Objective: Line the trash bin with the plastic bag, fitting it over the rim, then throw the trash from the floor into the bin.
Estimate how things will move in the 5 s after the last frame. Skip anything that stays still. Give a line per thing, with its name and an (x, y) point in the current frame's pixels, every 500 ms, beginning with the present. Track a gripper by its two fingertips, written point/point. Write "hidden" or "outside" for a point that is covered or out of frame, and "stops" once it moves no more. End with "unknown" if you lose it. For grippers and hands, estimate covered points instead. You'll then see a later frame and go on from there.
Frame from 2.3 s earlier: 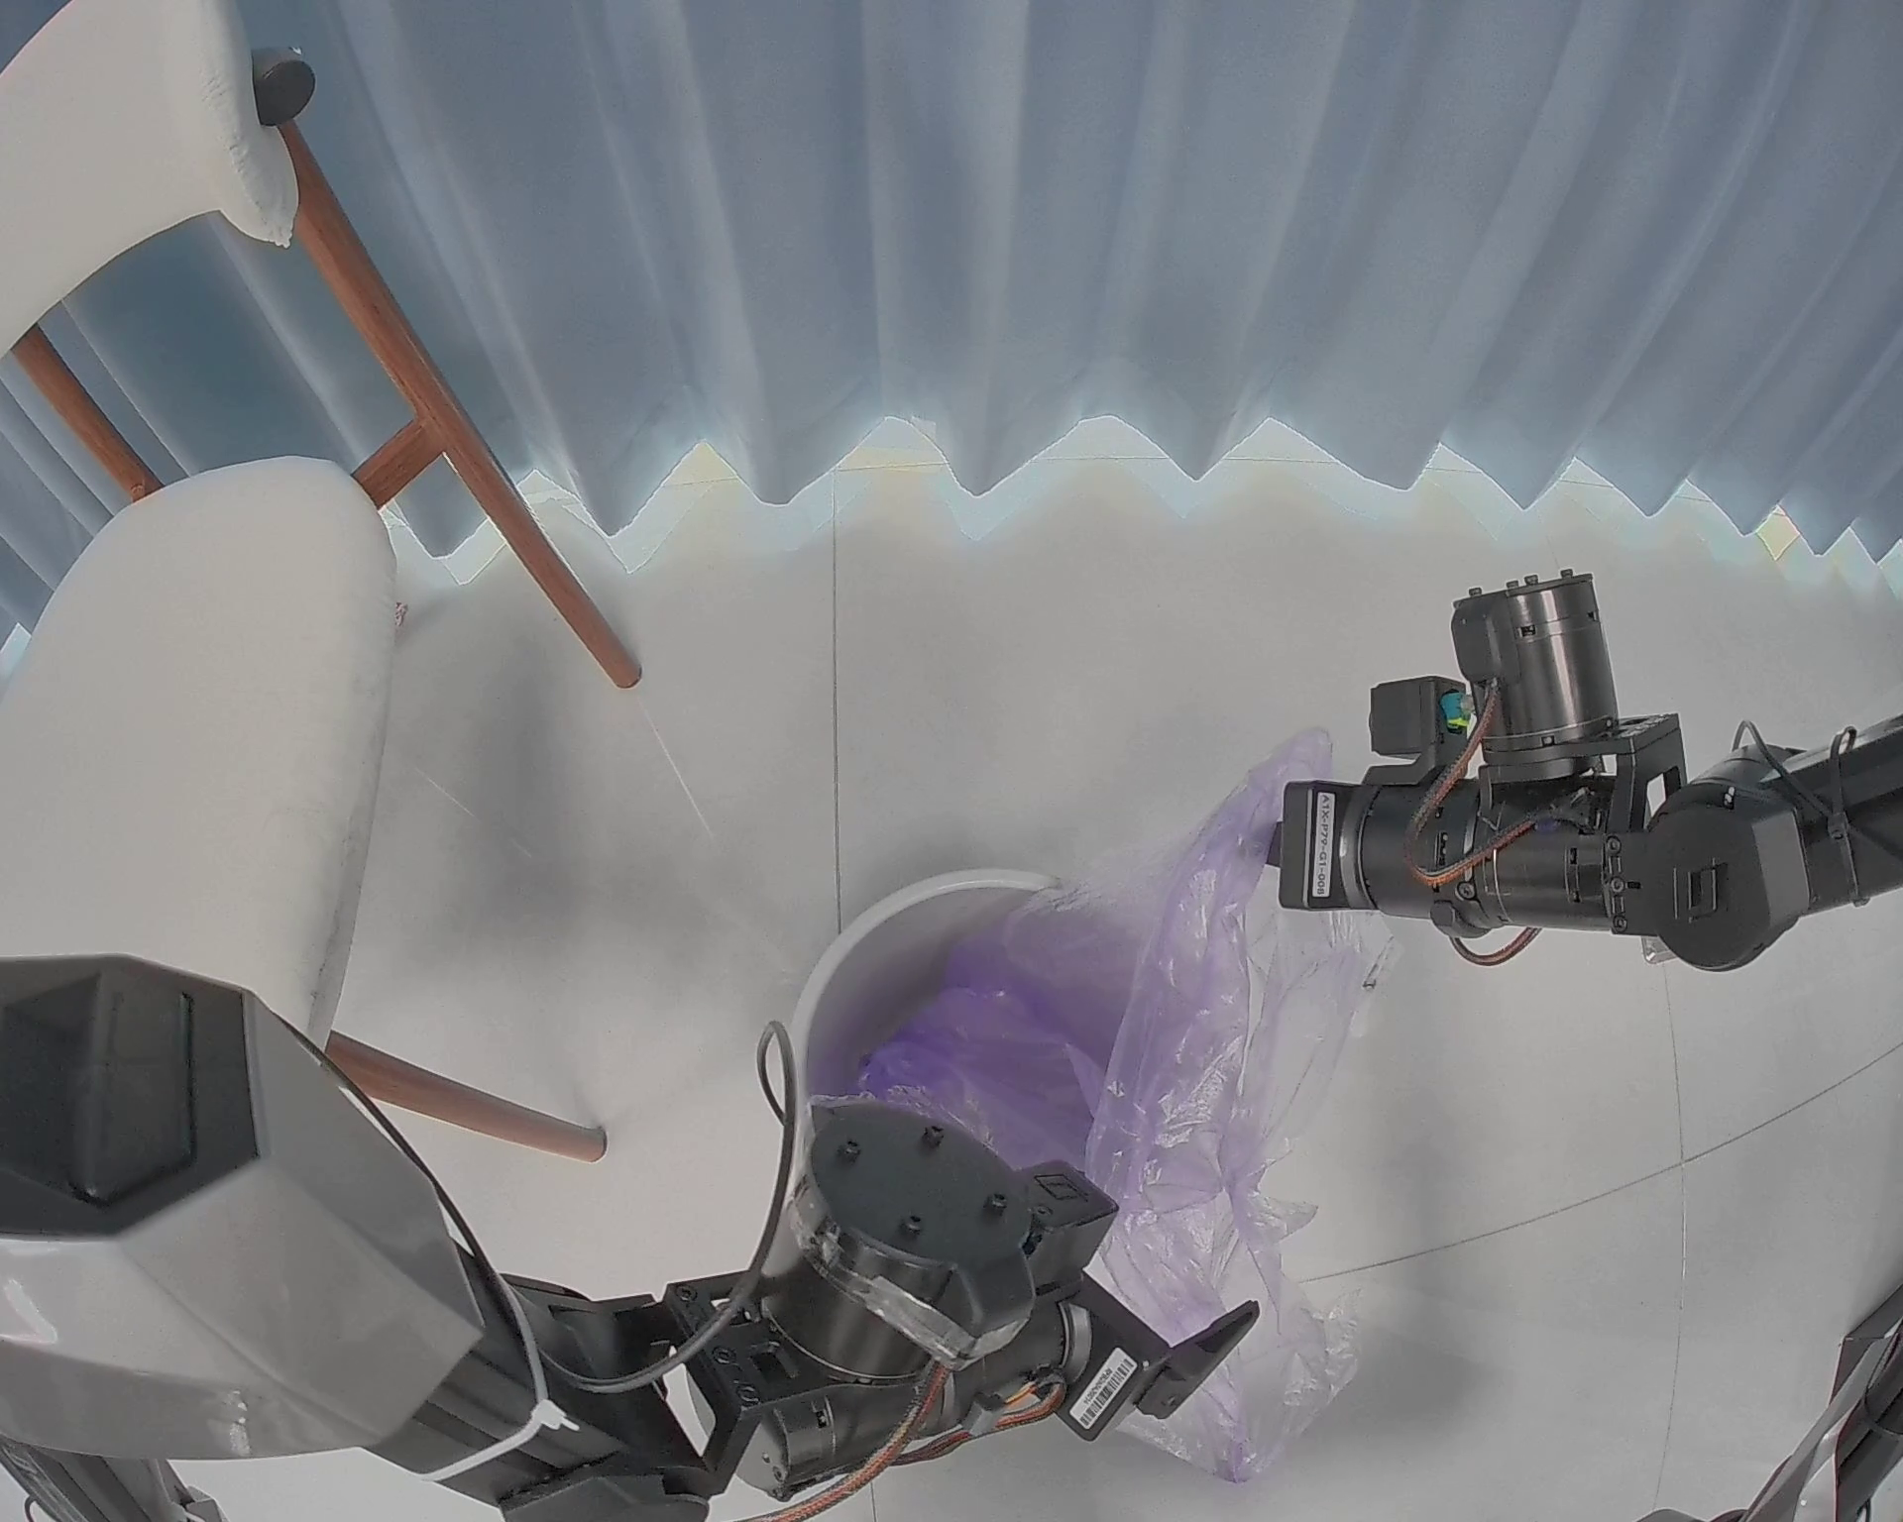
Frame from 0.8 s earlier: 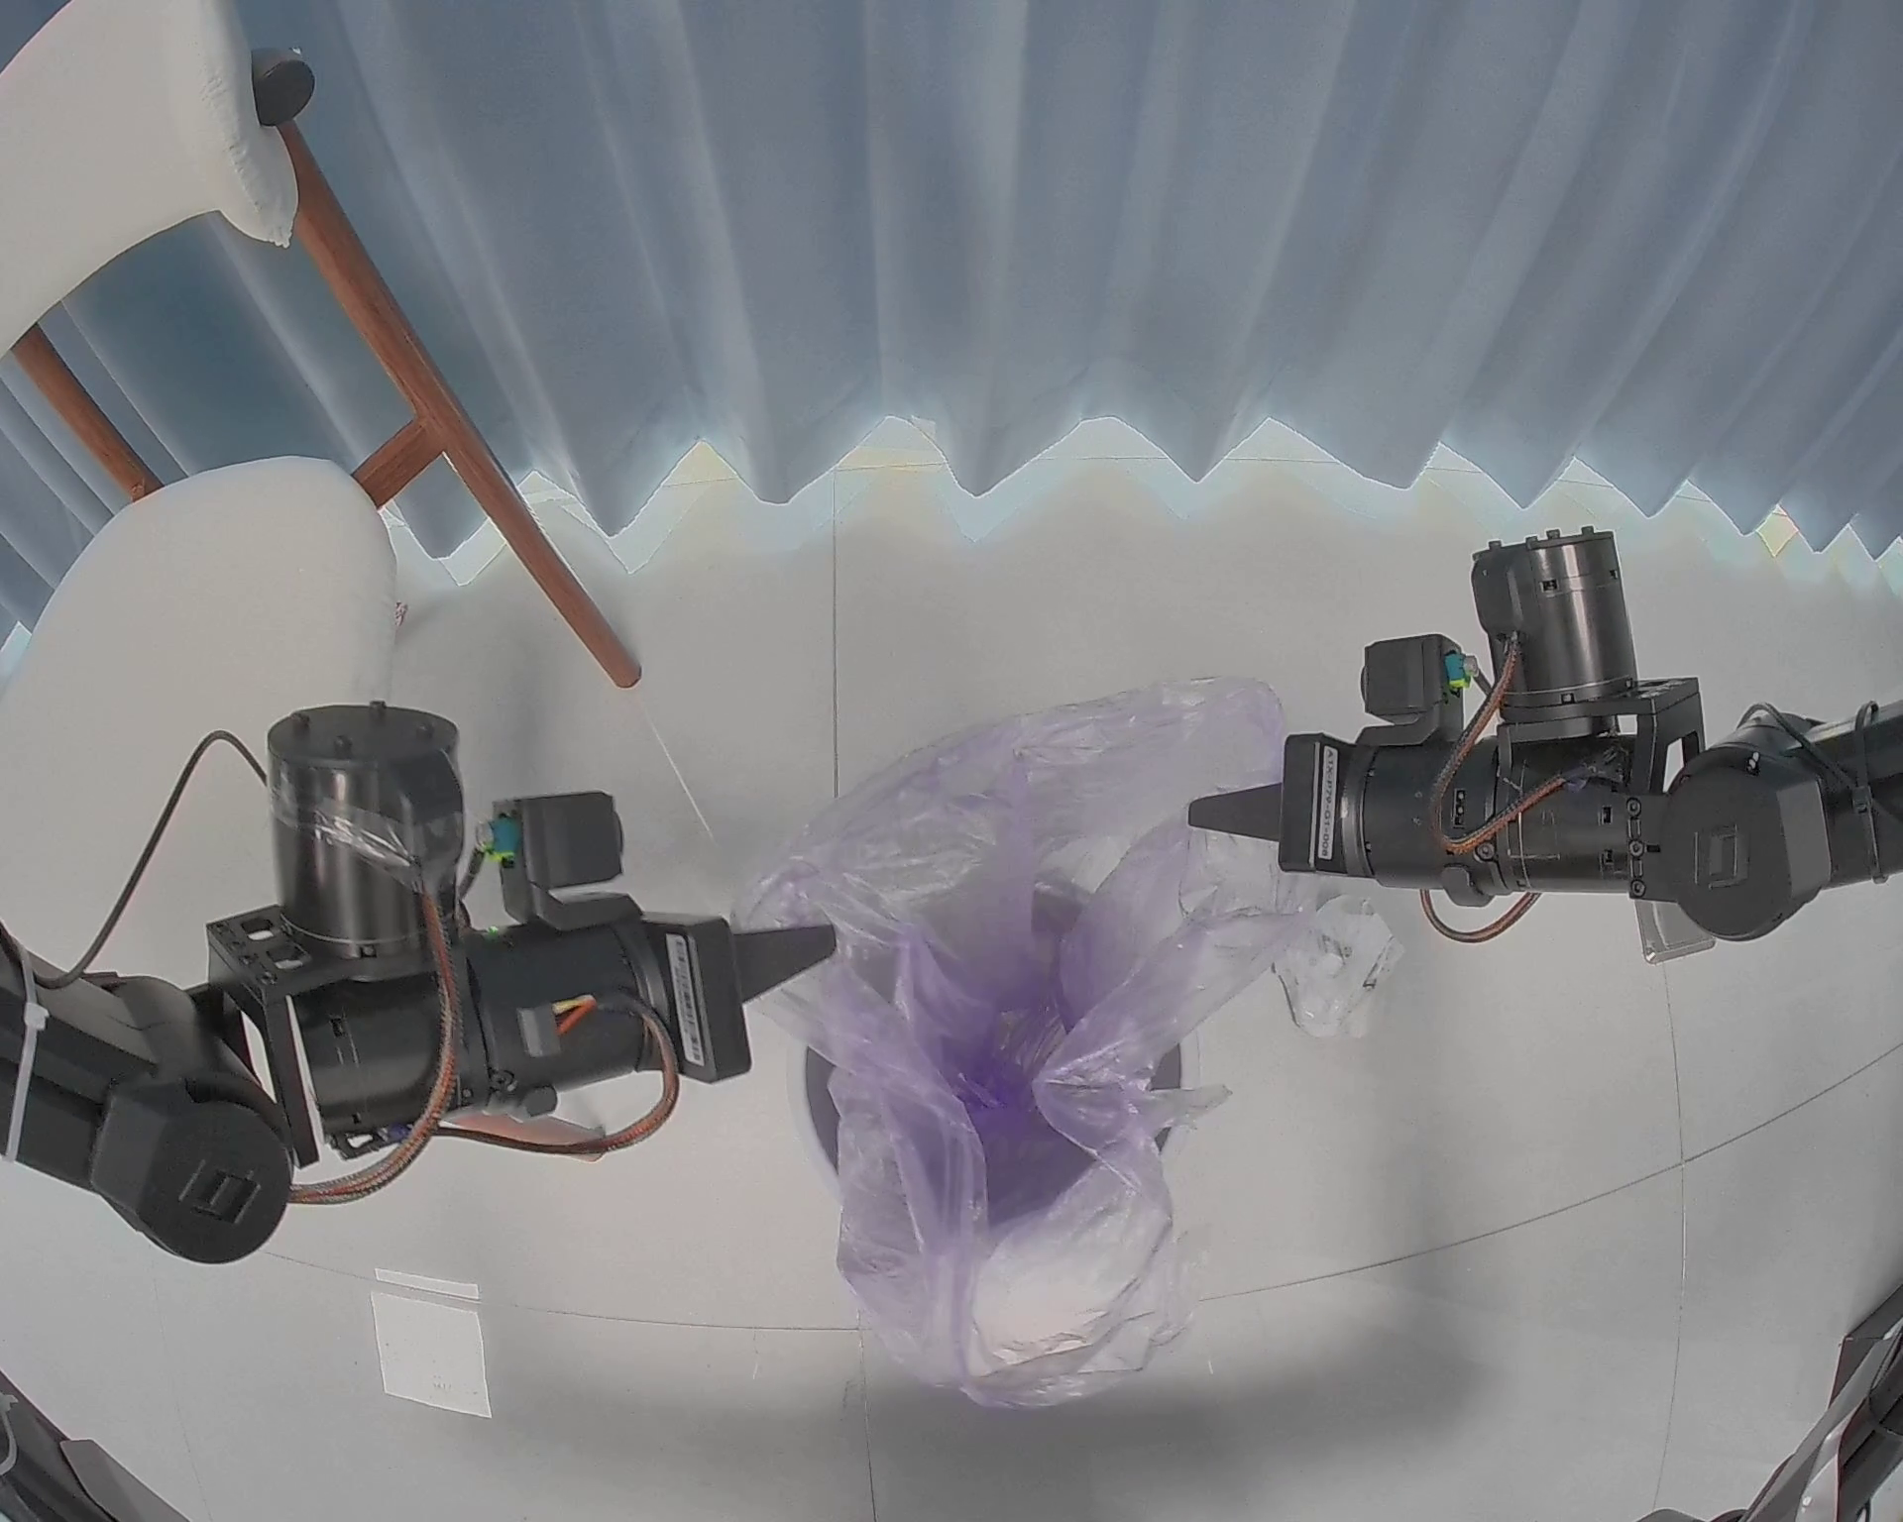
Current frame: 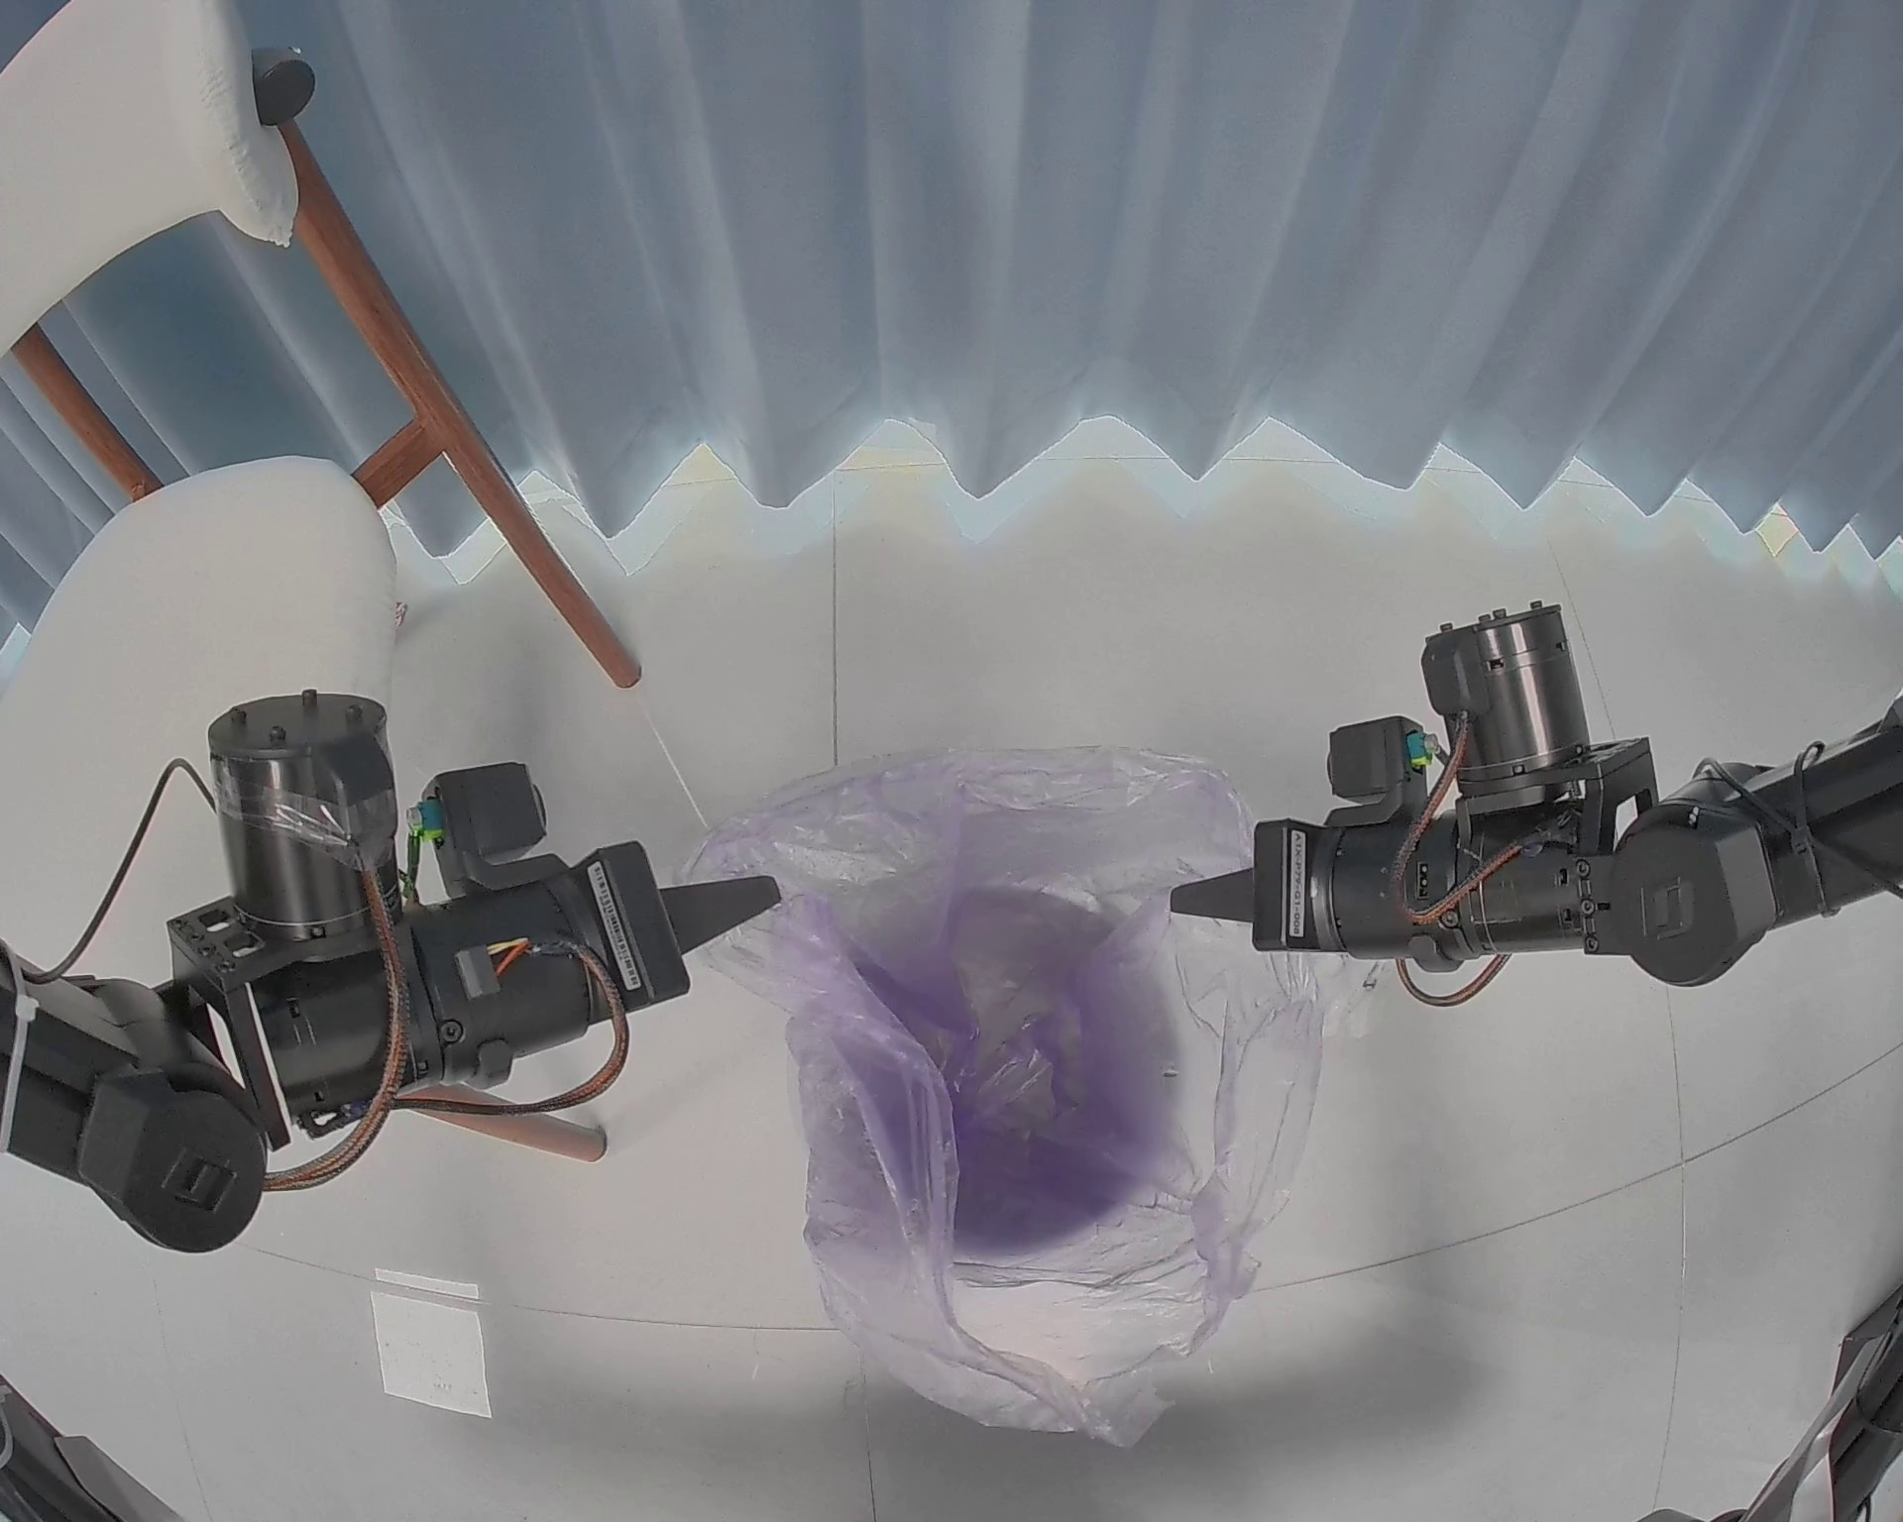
purple plastic bag: (1026, 1070) (1032, 1070) (1036, 1055) (1038, 1031) (1040, 1006) (1041, 999) (1041, 993) (1026, 962) (1001, 938) (987, 952) (985, 1000)
robot's left gripper: (767, 895)/(773, 892) (809, 944)/(815, 941) (828, 846)/(833, 842) (814, 879)/(820, 876) (807, 874)/(813, 870) (800, 873)/(805, 869) (790, 876)/(795, 873) (768, 931)/(773, 927) (726, 906)/(732, 902) (720, 995)/(726, 992) (705, 1042)/(711, 1038)
robot's right gripper: (1184, 908)/(1191, 909) (1169, 950)/(1176, 950) (1174, 875)/(1181, 876) (1179, 829)/(1199, 835) (1163, 842)/(1267, 886) (1177, 916)/(1285, 966) (1252, 969)/(1276, 979) (1275, 864)/(1281, 868) (1228, 791)/(1234, 794) (1221, 868)/(1227, 870) (1244, 926)/(1250, 929)

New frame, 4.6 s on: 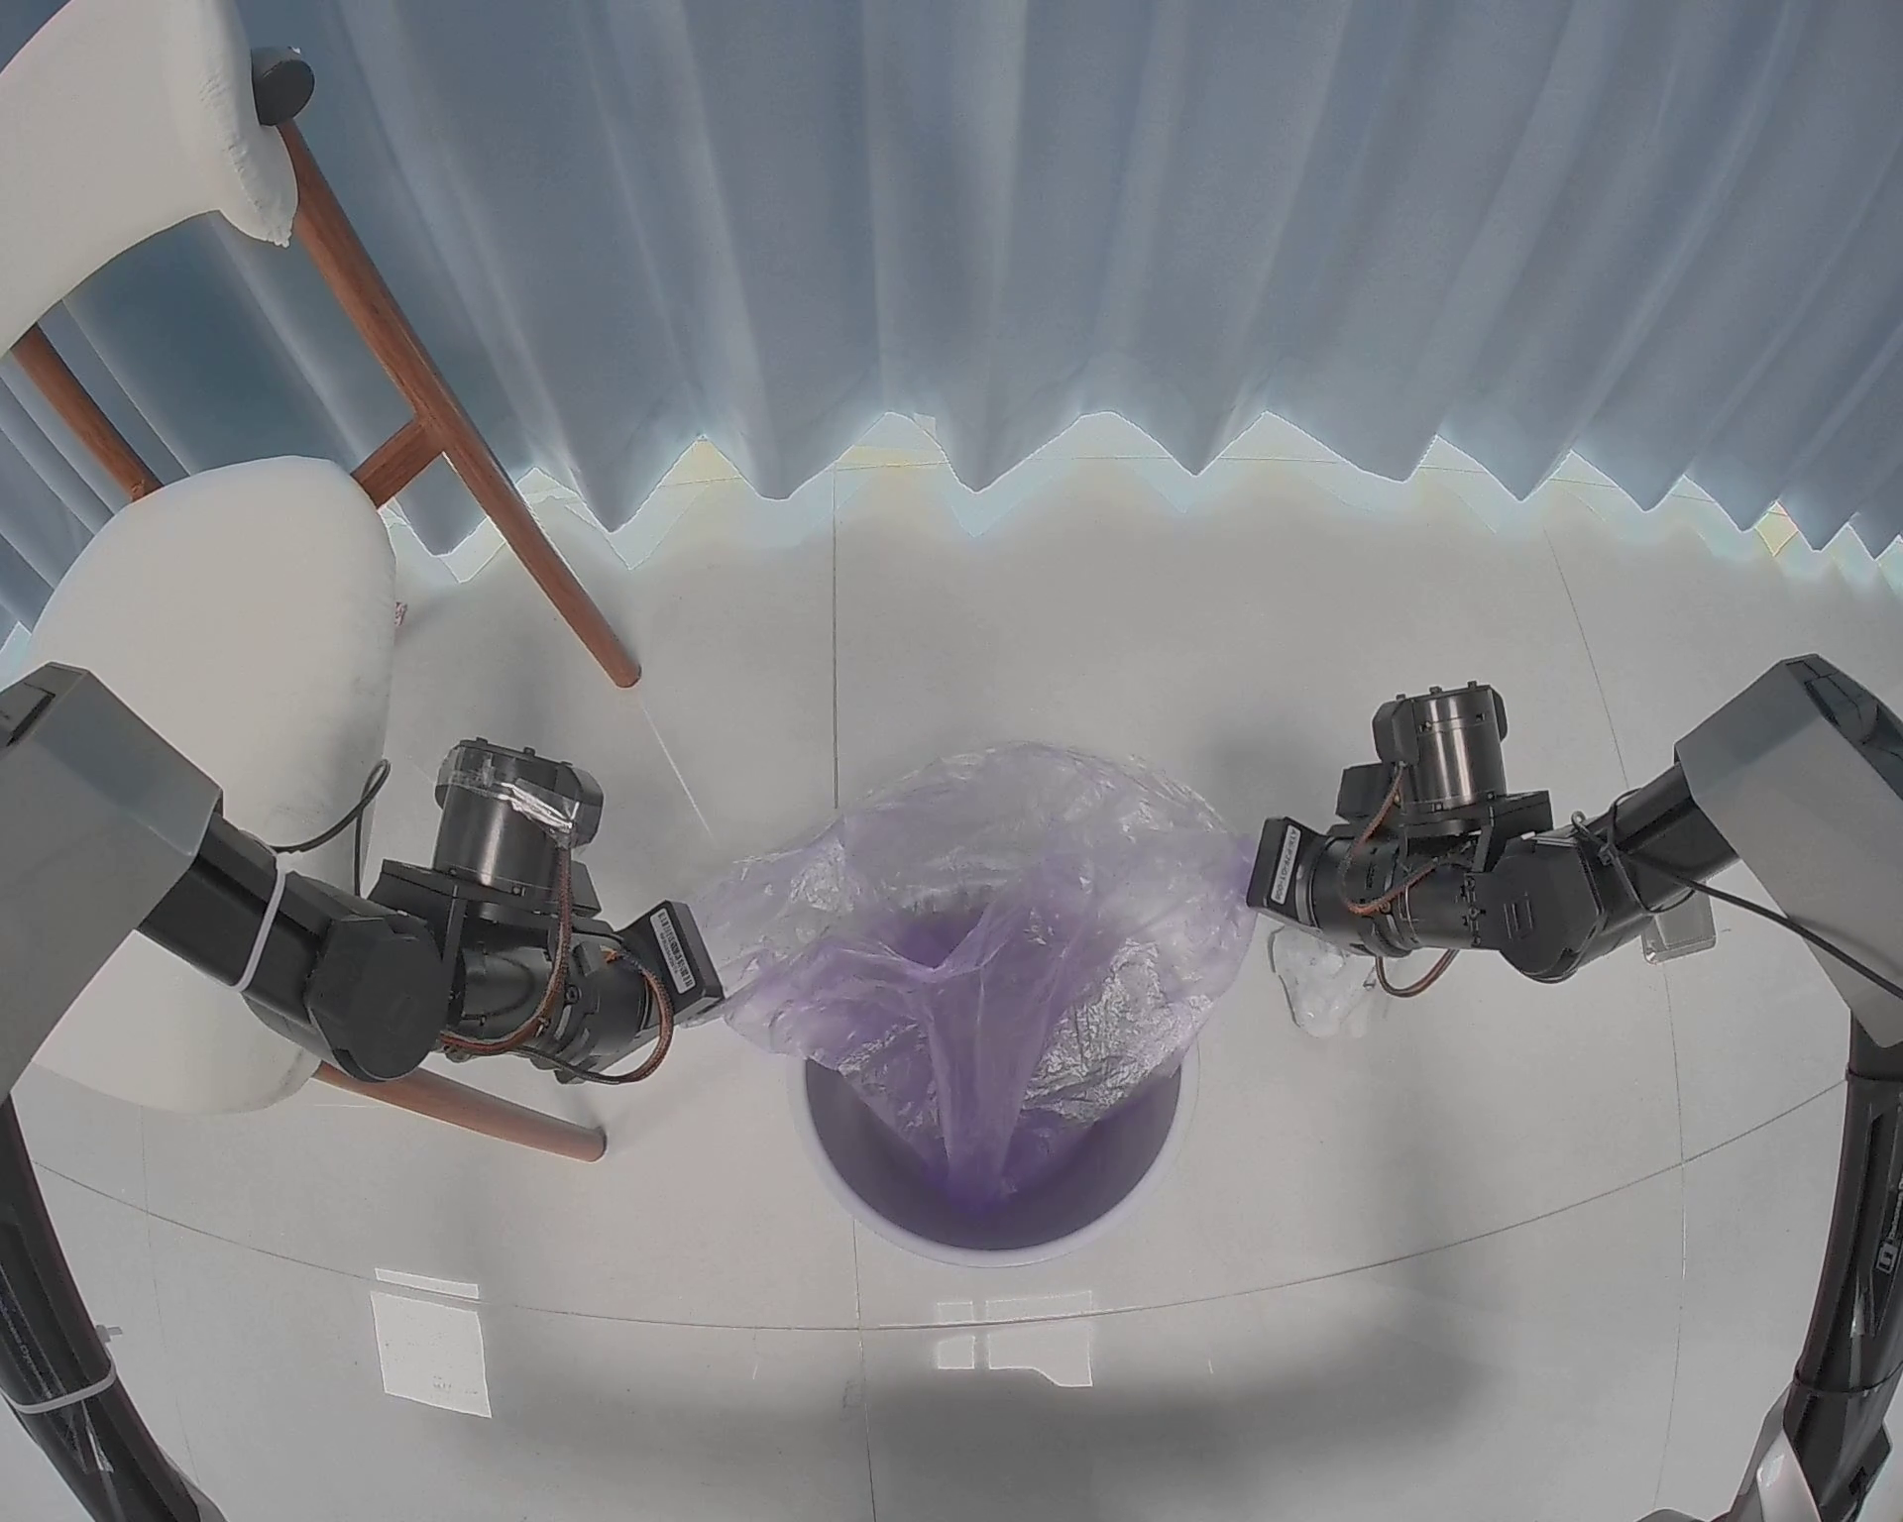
purple plastic bag: (987, 957) (984, 1011) (990, 1040) (988, 1023) (983, 1018) (981, 1017) (981, 1017) (974, 1012) (977, 1016) (975, 1020) (1005, 1049)
robot's left gripper: (715, 1001)/(721, 997) (702, 1059)/(708, 1055) (690, 1125)/(696, 1122) (638, 1125)/(725, 1071) (597, 1095)/(700, 1002) (703, 1043)/(784, 877) (840, 1049)/(912, 874) (923, 1039)/(928, 1032) (960, 1138)/(967, 1131) (941, 1176)/(948, 1169) (865, 1276)/(873, 1270)
robot's right gripper: (1228, 890)/(1234, 893) (1246, 937)/(1252, 940) (1264, 979)/(1269, 981) (1240, 942)/(1323, 1005) (1335, 864)/(1399, 994) (1298, 790)/(1369, 937) (1304, 800)/(1381, 942) (1263, 862)/(1355, 999) (1135, 857)/(1250, 997) (1167, 987)/(1198, 1015) (1251, 1148)/(1259, 1153)

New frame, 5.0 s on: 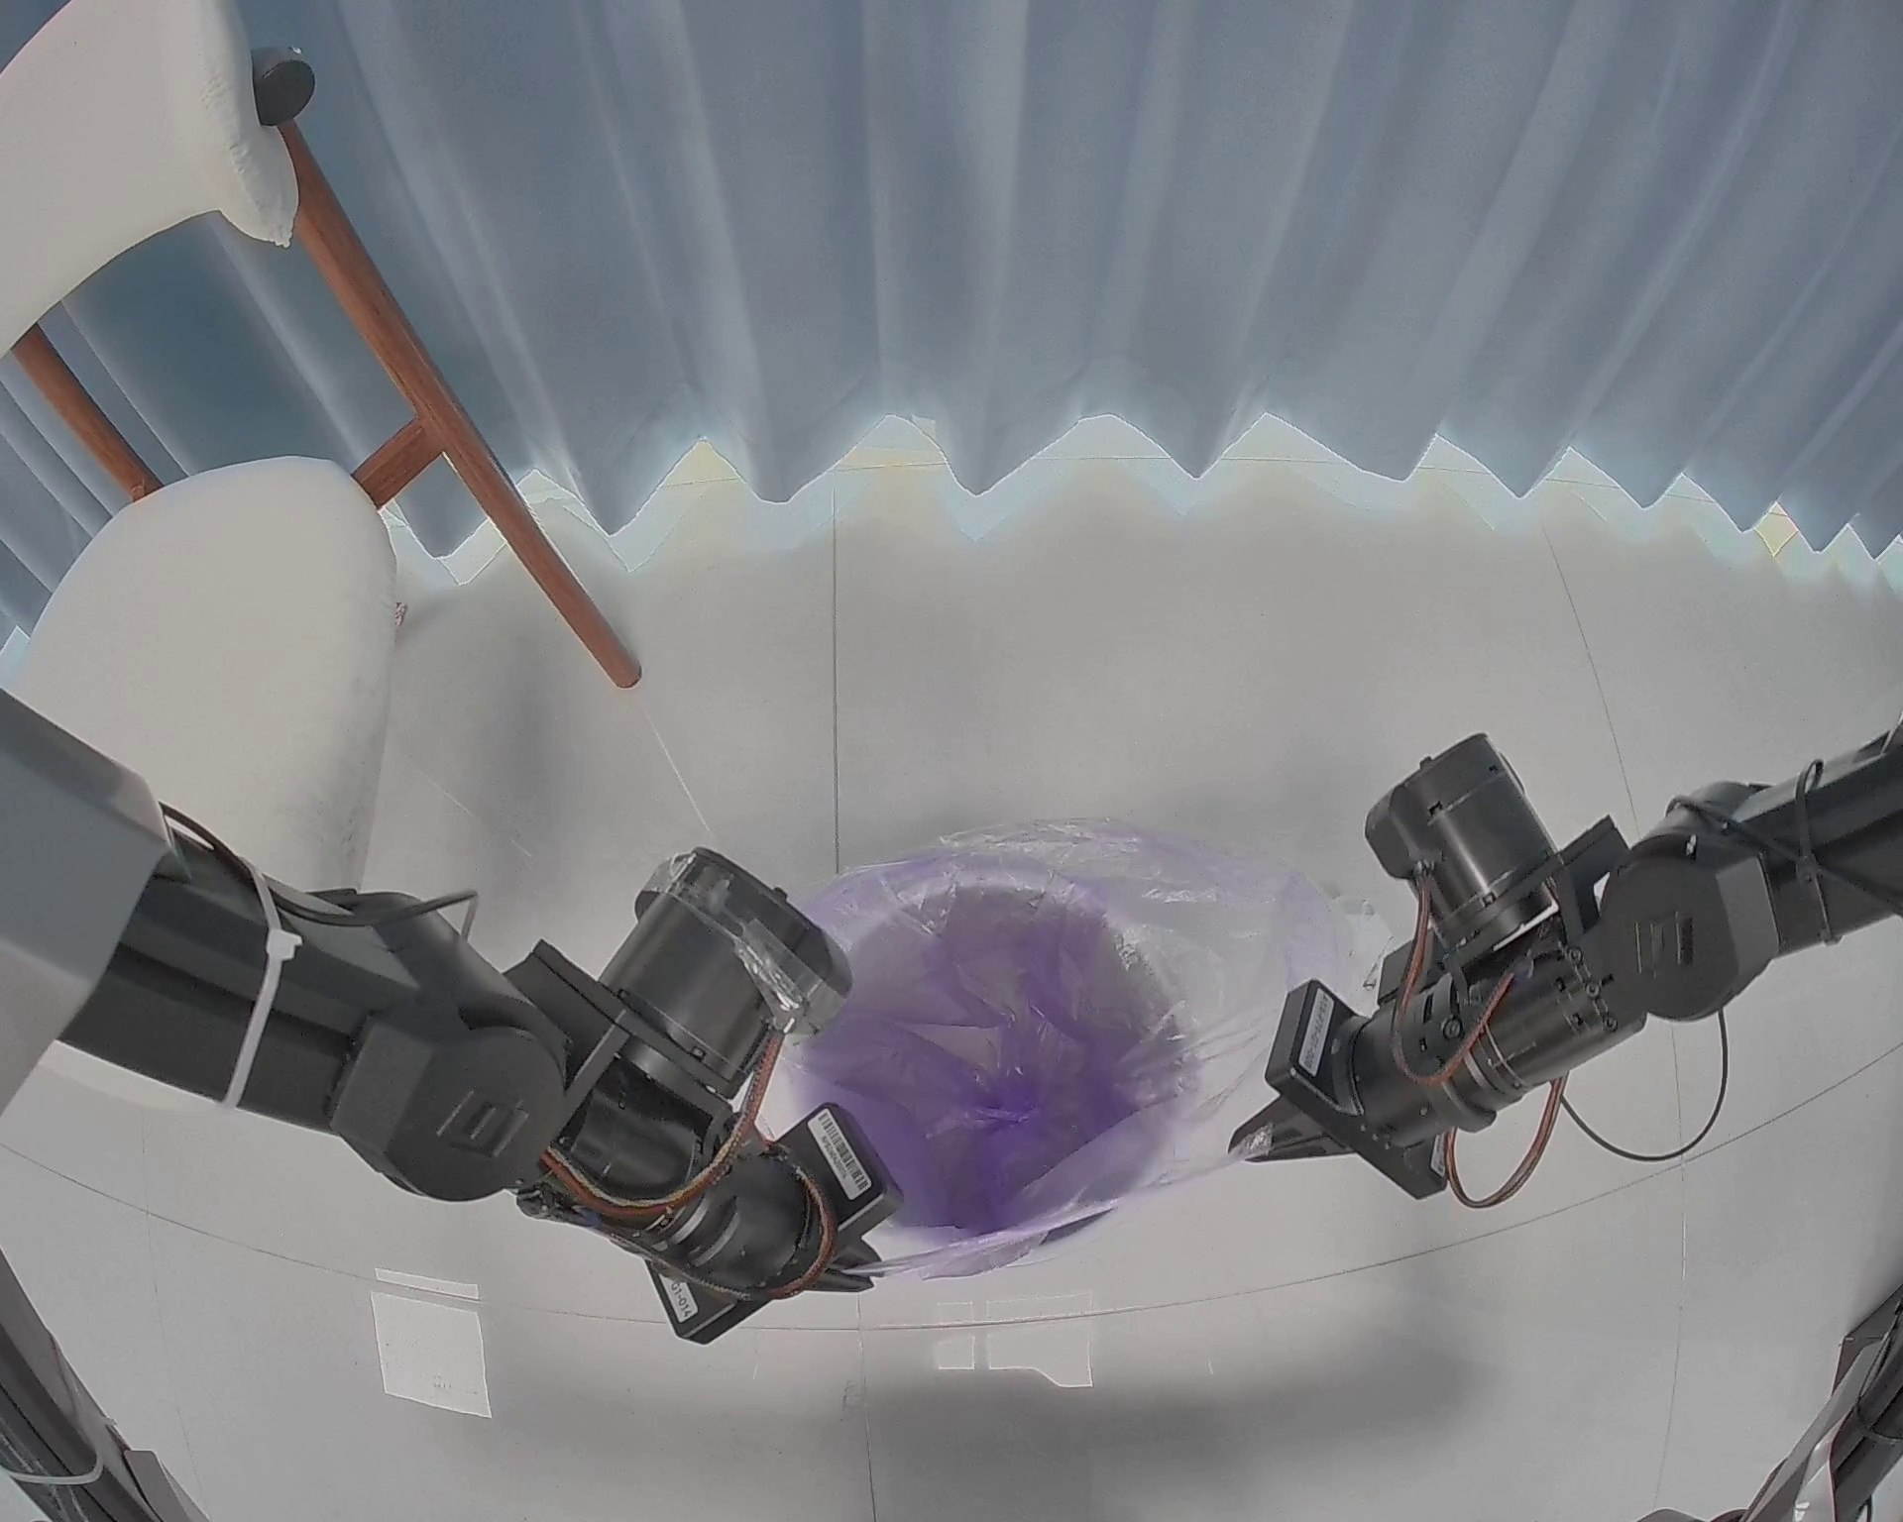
purple plastic bag: (1005, 1049) (996, 1073) stops
robot's left gripper: (865, 1276)/(873, 1270) (818, 1340)/(826, 1336) (828, 1359)/(837, 1357) (855, 1356)/(864, 1355) (872, 1334)/(881, 1333) (772, 1375)/(931, 1349) (695, 1412)/(884, 1398) (685, 1256)/(849, 1192) (630, 1144)/(772, 1071) (674, 1059)/(805, 994) (686, 1077)/(810, 1006)
robot's right gripper: (1251, 1148)/(1259, 1153) (1240, 1217)/(1247, 1220) (1233, 1239)/(1241, 1242) (1228, 1256)/(1236, 1258) (1246, 1227)/(1253, 1229) (1191, 1219)/(1293, 1250) (1198, 1224)/(1332, 1268) (1249, 1040)/(1360, 1109) (1294, 909)/(1390, 960) (1236, 958)/(1331, 970) (1210, 979)/(1301, 990)

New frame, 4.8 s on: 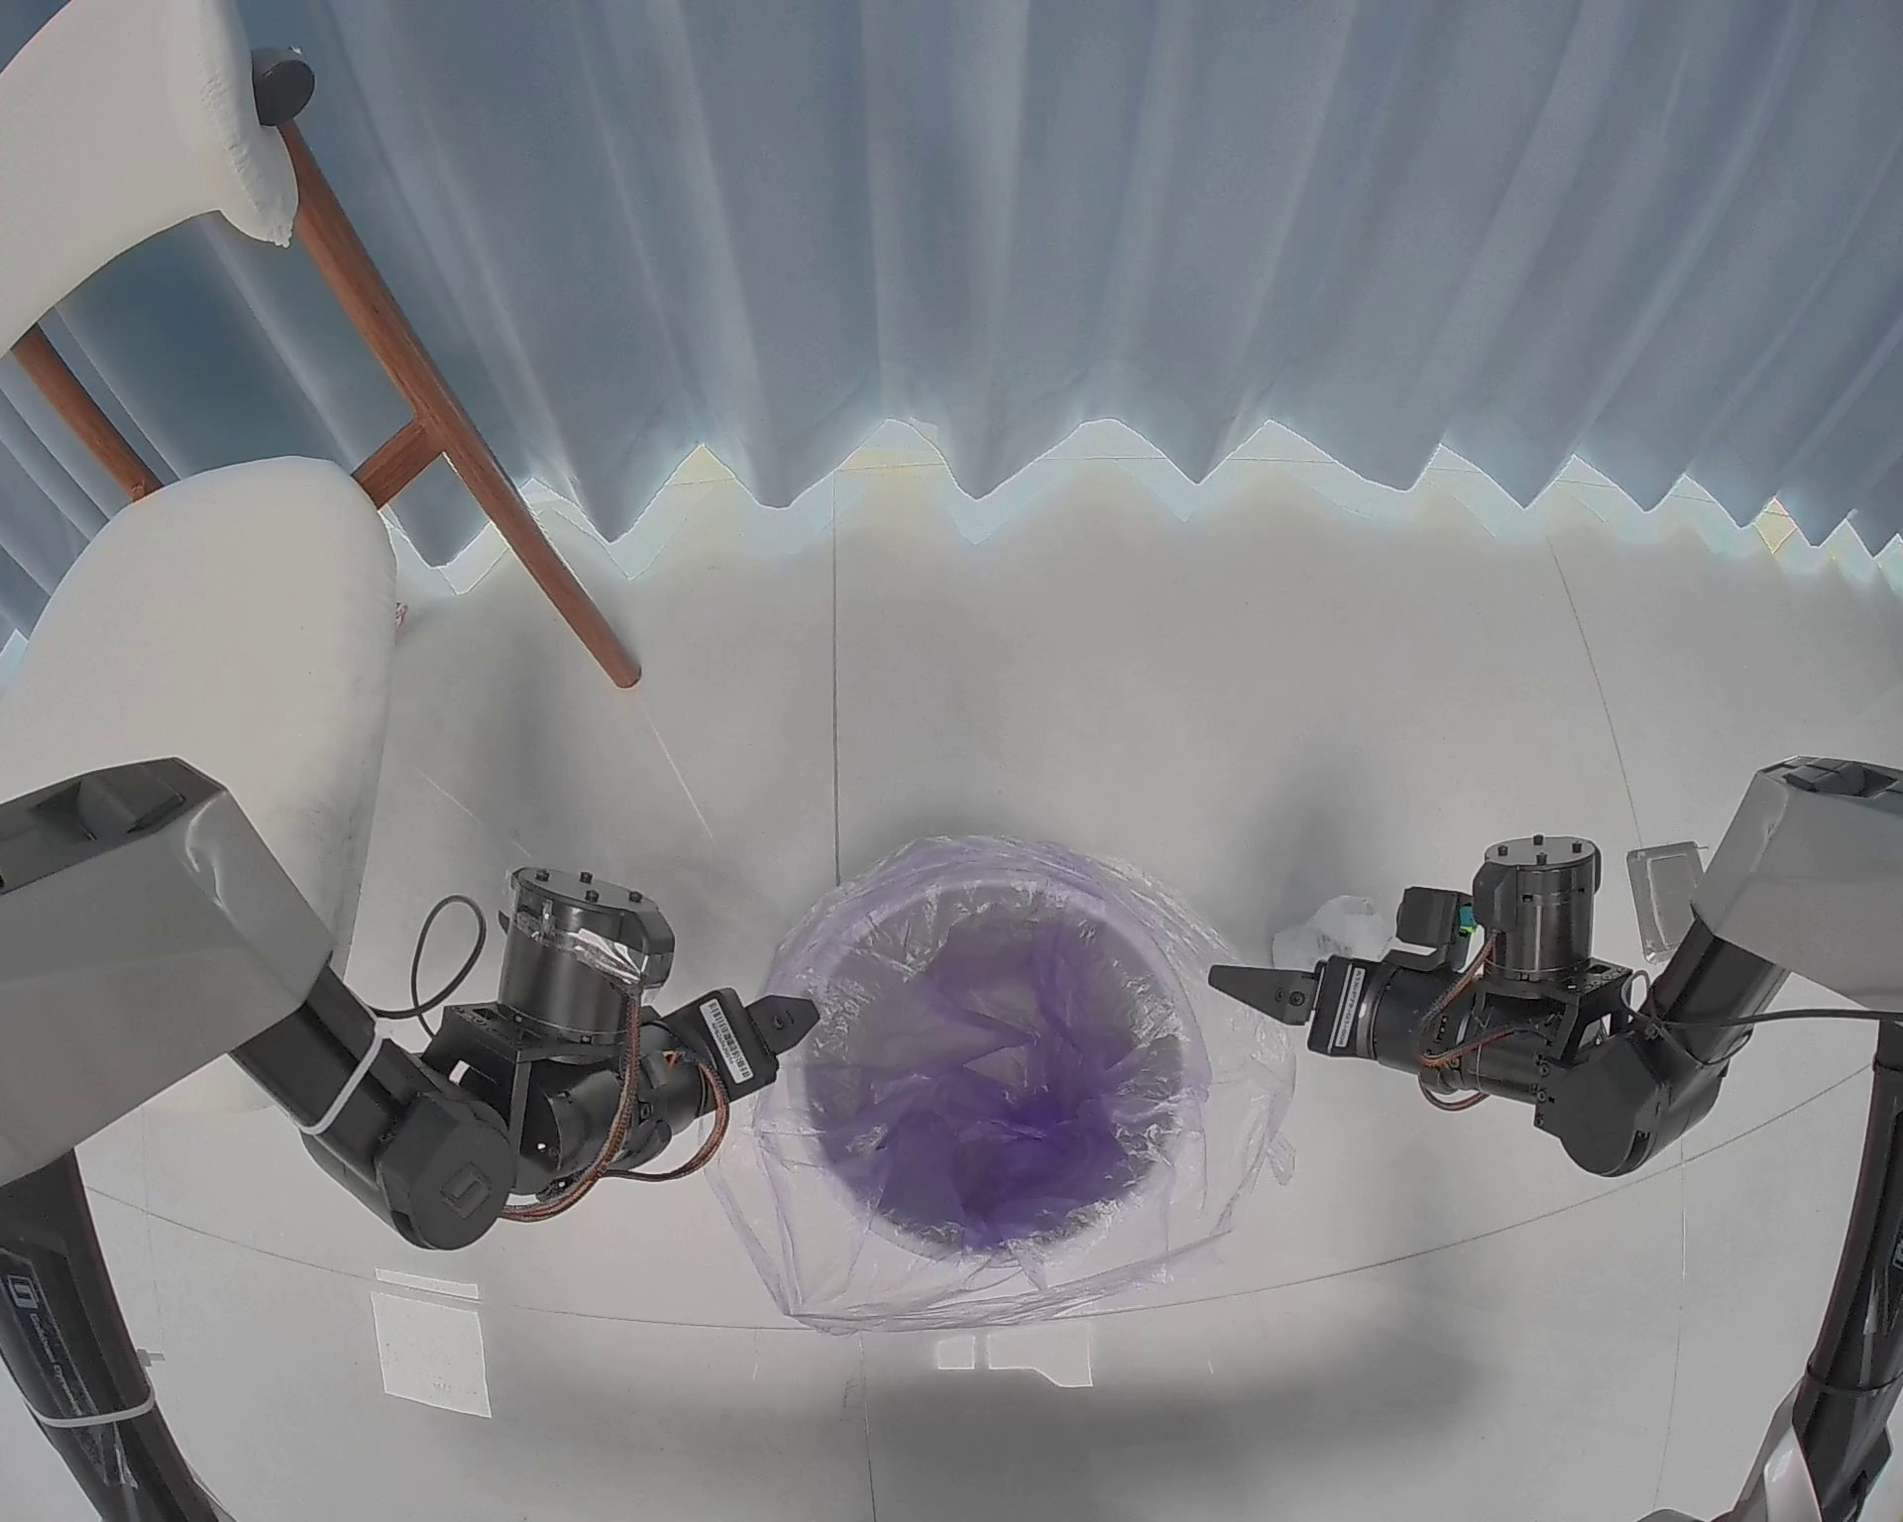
robot's left gripper: (683, 1078)/(810, 1014) (688, 1074)/(807, 995) (681, 1070)/(787, 975) (736, 1035)/(805, 971) (746, 986)/(750, 981) (741, 990)/(746, 985) (700, 1015)/(757, 903) (762, 1044)/(809, 923) (782, 993)/(785, 987) (752, 979)/(754, 973) (751, 1034)/(754, 1029)
robot's right gripper: (1220, 981)/(1312, 992) (1205, 986)/(1295, 997) (1244, 996)/(1251, 997) (1241, 1003)/(1246, 1004) (1246, 983)/(1250, 984) (1248, 960)/(1253, 962) (1244, 974)/(1249, 976) (1242, 983)/(1247, 985) (1243, 985)/(1248, 986) (1240, 956)/(1245, 959) (1236, 986)/(1241, 989)

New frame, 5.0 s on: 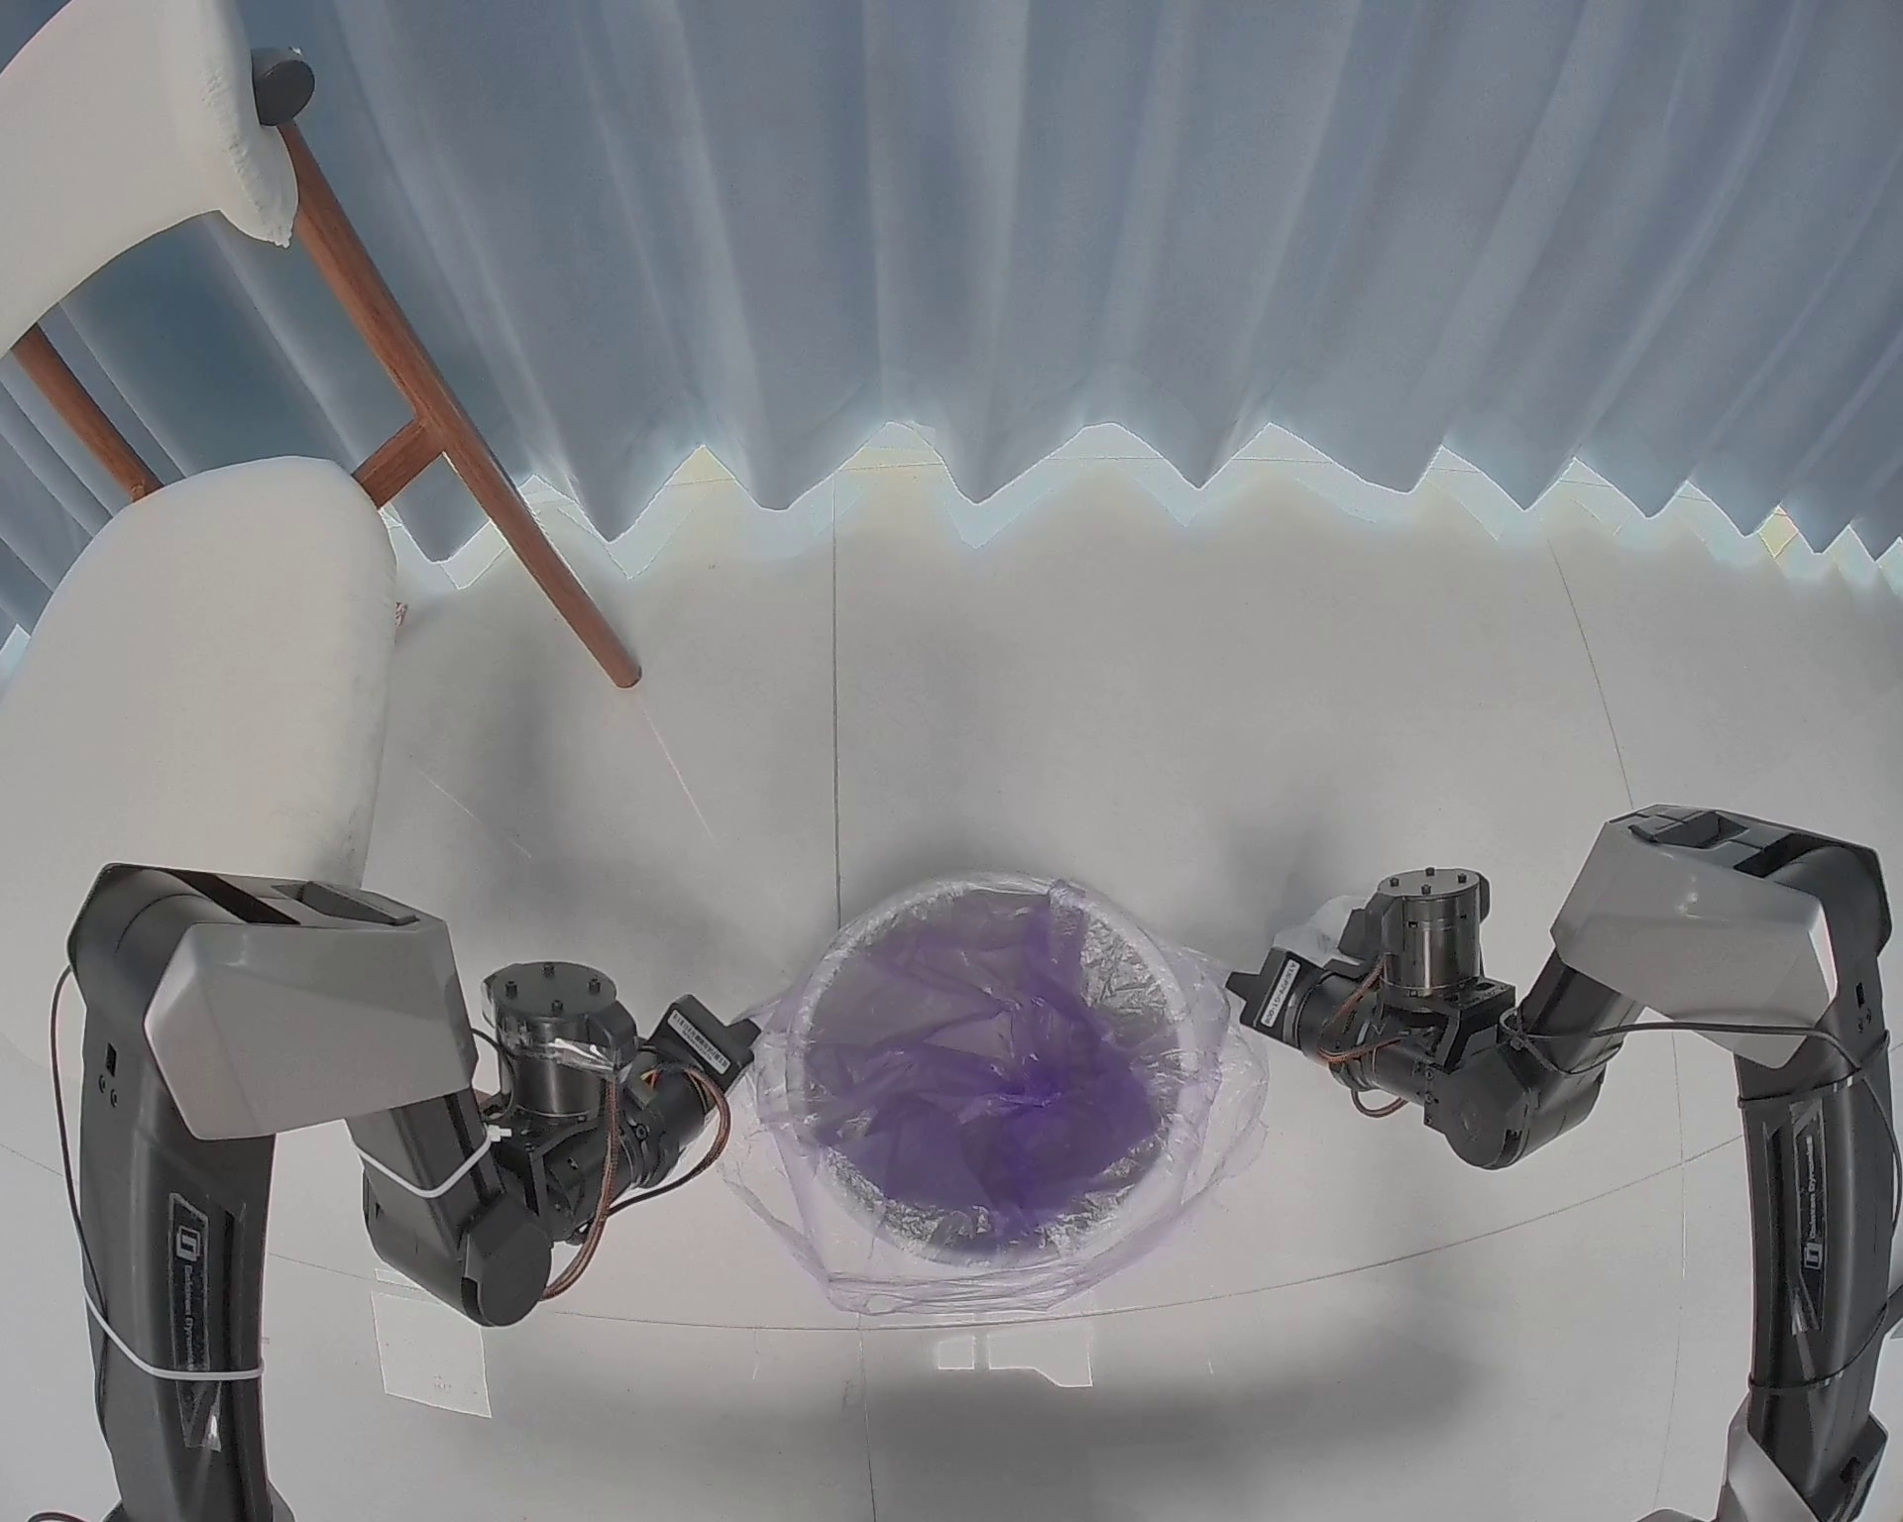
purple plastic bag: (990, 1094) (990, 1116) (990, 1137) (990, 1141) (990, 1141) (990, 1141) (991, 1115) (992, 1088) (993, 1061) (984, 956) (977, 933)
round white trash bin: (993, 1073) (994, 1096) (996, 1119) (996, 1124) (996, 1124) (996, 1124) (997, 1095) (998, 1066) (999, 1037) (989, 931) (984, 909)
robot's left gripper: (751, 1034)/(754, 1029) (723, 1083)/(745, 1056) (675, 1096)/(744, 1003) (653, 1114)/(725, 1018) (693, 1213)/(781, 1140) (723, 1261)/(833, 1200) (707, 1237)/(813, 1170) stops
robot's right gripper: (1236, 986)/(1241, 989) (1229, 986)/(1259, 1001) (1238, 957)/(1323, 1016) (1292, 984)/(1376, 1051) (1292, 1124)/(1381, 1171) (1164, 1225)/(1268, 1231) (1137, 1177)/(1245, 1181) (1173, 1103)/(1187, 1104) (1159, 992)/(1176, 995) (1146, 871)/(1163, 876) (1099, 849)/(1209, 881)

